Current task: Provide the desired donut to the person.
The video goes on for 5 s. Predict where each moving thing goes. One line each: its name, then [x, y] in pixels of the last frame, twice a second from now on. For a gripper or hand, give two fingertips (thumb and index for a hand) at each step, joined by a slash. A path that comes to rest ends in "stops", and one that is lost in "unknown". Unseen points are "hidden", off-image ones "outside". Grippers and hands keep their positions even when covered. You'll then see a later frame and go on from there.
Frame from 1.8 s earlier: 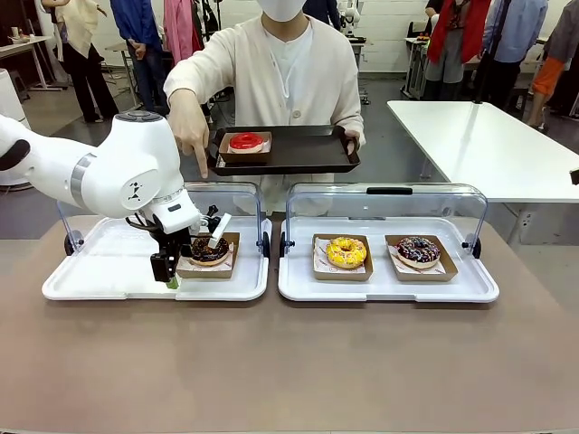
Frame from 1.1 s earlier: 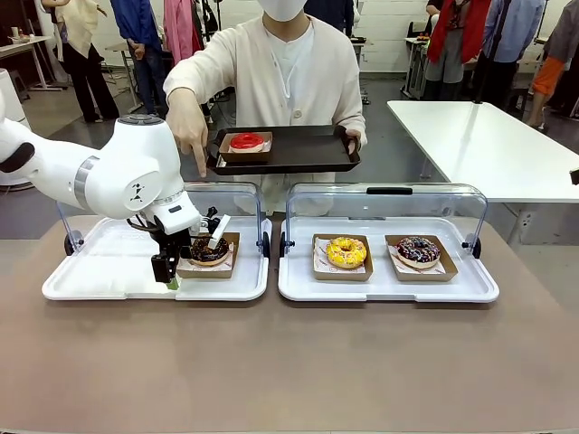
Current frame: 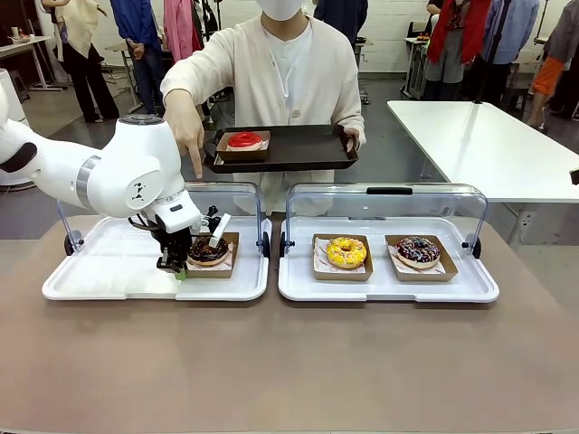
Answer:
chocolate donut in brown paper box: [209, 255] [210, 255] [204, 264] [199, 253] [199, 204] [202, 171] [203, 168] [204, 169] [204, 169] [211, 160] [252, 123]
black serving tray: [281, 148] [282, 147] [281, 148] [282, 146] [280, 145] [274, 147] [267, 156] [261, 163] stops
red glazed donut in brown paper box: [243, 145] [244, 144] [244, 145] [245, 142] [244, 140] [236, 141] [227, 149] [220, 156] [217, 158] stops
hand on the left: [201, 147]/[199, 178] [202, 132]/[204, 158] [210, 134]/[203, 152] [212, 130]/[203, 147] [207, 129]/[199, 145] [195, 131]/[188, 146] [186, 134]/[178, 150] [181, 136]/[171, 156] [179, 137]/[168, 157] [179, 138]/[167, 159] [177, 138]/[163, 160]
hand on the right: [346, 131]/[348, 149] [347, 131]/[349, 149] [347, 133]/[349, 151] [349, 131]/[351, 149] [352, 130]/[351, 149] [352, 132]/[350, 151] [354, 137]/[352, 160] [353, 143]/[351, 167] stops
robot's left gripper: [182, 278]/[184, 274] [183, 275]/[183, 275] [173, 279]/[173, 279] [157, 278]/[158, 277] [155, 226]/[155, 225] [160, 186]/[161, 186] [162, 187]/[163, 186] [162, 187]/[163, 186] [162, 187]/[163, 186] [163, 185]/[163, 185] [220, 136]/[221, 136]

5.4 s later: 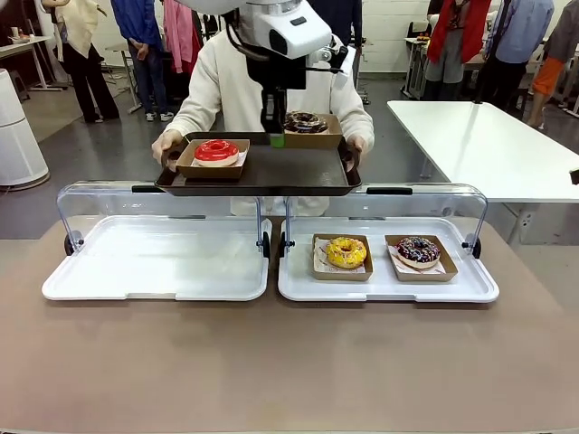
chocolate donut in brown paper box: [308, 129] [302, 121] [297, 137] [293, 150] [292, 152] [292, 152] [290, 153] [288, 154] [287, 154] [290, 148] [320, 134]
black serving tray: [259, 164] [258, 164] [257, 163] [256, 163] [257, 163] [257, 162] [256, 163] [255, 164] [254, 164] [259, 156] [296, 142]
red glazed donut in brown paper box: [214, 158] [214, 158] [213, 157] [213, 156] [213, 156] [214, 156] [212, 157] [211, 157] [210, 157] [217, 150] [256, 137]
hand on the left: [175, 139]/[162, 160] [175, 139]/[161, 160] [174, 138]/[161, 160] [173, 138]/[160, 160] [174, 138]/[161, 160] [174, 137]/[161, 159] [171, 138]/[159, 160] [168, 139]/[157, 161] [168, 139]/[157, 161] [177, 133]/[166, 153] [219, 125]/[212, 146]
hand on the right: [352, 143]/[349, 167] [351, 143]/[348, 167] [350, 141]/[347, 166] [348, 140]/[346, 165] [348, 140]/[346, 165] [348, 140]/[346, 165] [347, 141]/[345, 166] [346, 141]/[345, 166] [346, 141]/[344, 166] [346, 136]/[345, 160] [367, 123]/[369, 144]
robot's left gripper: [277, 144]/[278, 144] [278, 135]/[278, 134] [270, 153]/[270, 153] [269, 162]/[269, 162] [267, 168]/[272, 150] [268, 167]/[273, 149] [268, 166]/[274, 144] [241, 148]/[254, 125] [104, 138]/[134, 110] [42, 169]/[77, 140] [34, 186]/[69, 156]

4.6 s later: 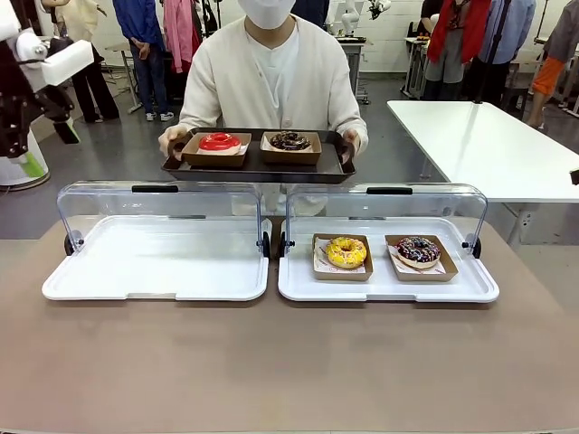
chocolate donut in brown paper box: [290, 146] [327, 131] [384, 119] [406, 108] [427, 112] [445, 123] [458, 132] [472, 142] [479, 147] stops
black serving tray: [260, 155] [305, 139] [376, 130] [408, 120] [442, 121] [462, 135] [474, 144] [487, 153] [494, 158] stops
red glazed donut in brown paper box: [218, 148] [265, 135] [346, 132] [406, 125] [447, 126] [470, 139] [484, 149] [498, 158] [507, 164] stops
hand on the left: [179, 132]/[167, 152] [229, 124]/[223, 145] [312, 128]/[320, 145] [401, 128]/[411, 138] [452, 130]/[456, 139] [478, 146]/[483, 153] [492, 156]/[496, 163] [507, 166]/[510, 174] [516, 173]/[518, 180] stops
hand on the right: [346, 135]/[345, 158] [372, 120]/[375, 141] [398, 106]/[413, 116] [394, 94]/[413, 94] [402, 98]/[420, 97] [415, 108]/[433, 108] [428, 117]/[446, 118] [442, 126]/[459, 128] [450, 131]/[467, 135] stops
robot's left gripper: [38, 177]/[72, 147] [34, 186]/[69, 156] [34, 186]/[68, 156] [31, 185]/[65, 156] outside/[6, 143] outside outside outside outside stops

